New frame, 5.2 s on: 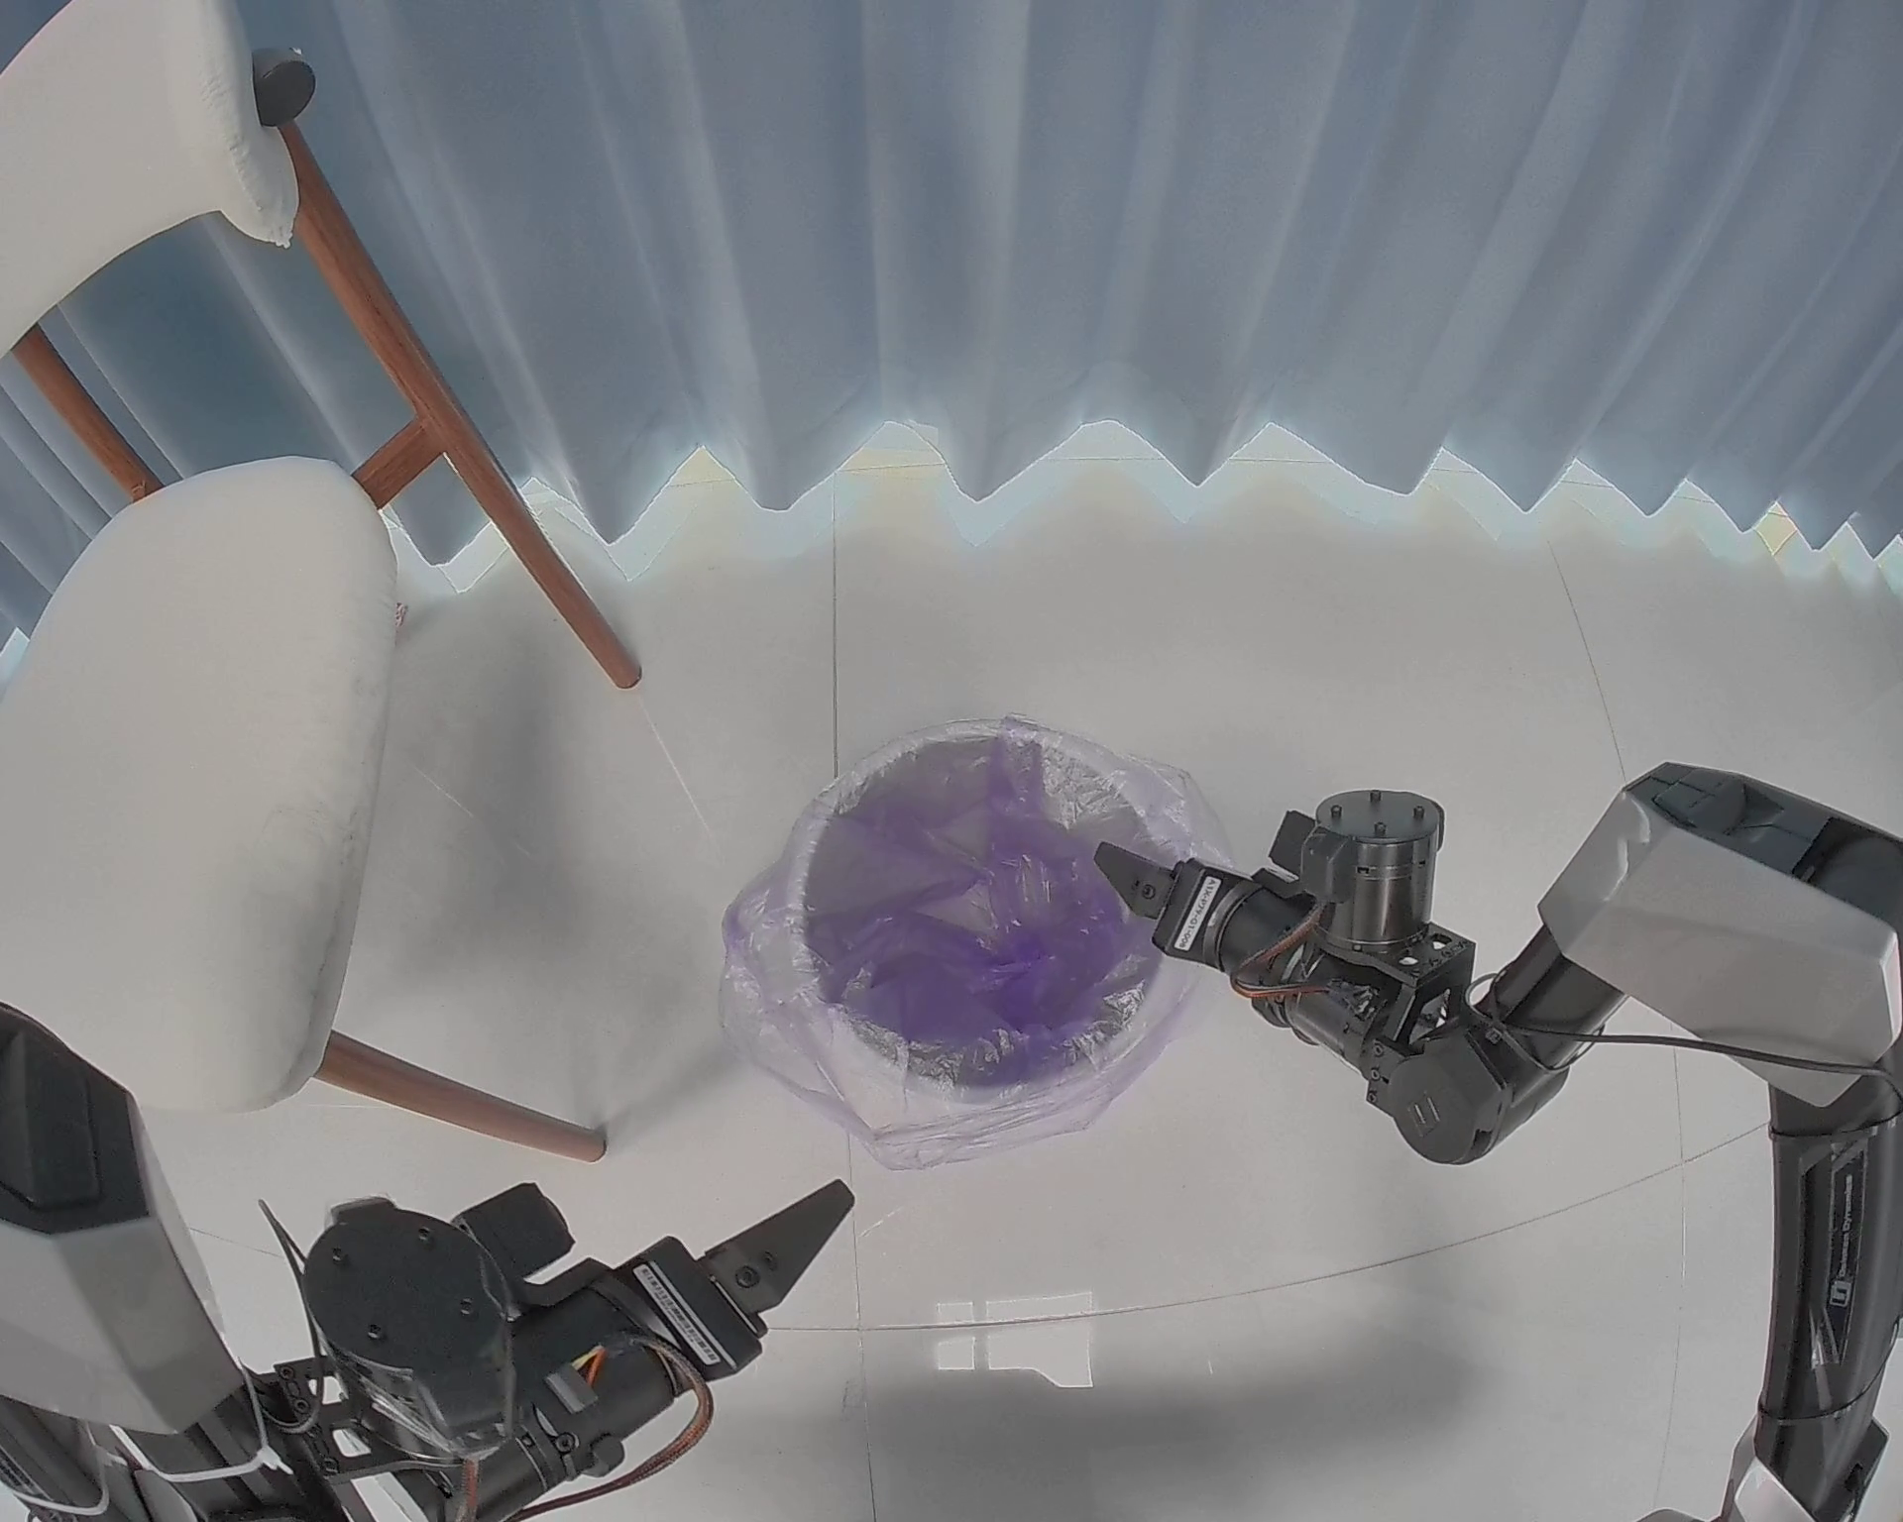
purple plastic bag: (975, 936) (975, 936) (975, 936) (976, 939) (978, 952) (977, 952) (975, 943) (959, 925) stops
round white trash bin: (984, 913) (984, 913) (984, 913) (984, 913) (984, 913) (984, 913) (984, 913) (972, 893) (960, 874) stops
robot's left gripper: (726, 1258)/(839, 1196) (844, 1295)/(935, 1200) (921, 1204)/(987, 1094) (944, 1172)/(992, 1095) (975, 1184)/(980, 1180) (945, 1222)/(951, 1219) (954, 1175)/(960, 1172) (935, 1187)/(975, 1166) (855, 1182)/(993, 1105) (749, 1180)/(893, 1107) (737, 1185)/(875, 1127)
robot's right gripper: (1109, 858)/(1221, 890) (1205, 822)/(1312, 866) (1297, 791)/(1397, 847) (1322, 795)/(1421, 850) (1327, 793)/(1425, 848) (1340, 807)/(1438, 862) (1352, 816)/(1450, 871) (1356, 827)/(1454, 881) (1363, 826)/(1459, 881) (1370, 829)/(1466, 885) (1373, 846)/(1469, 901)

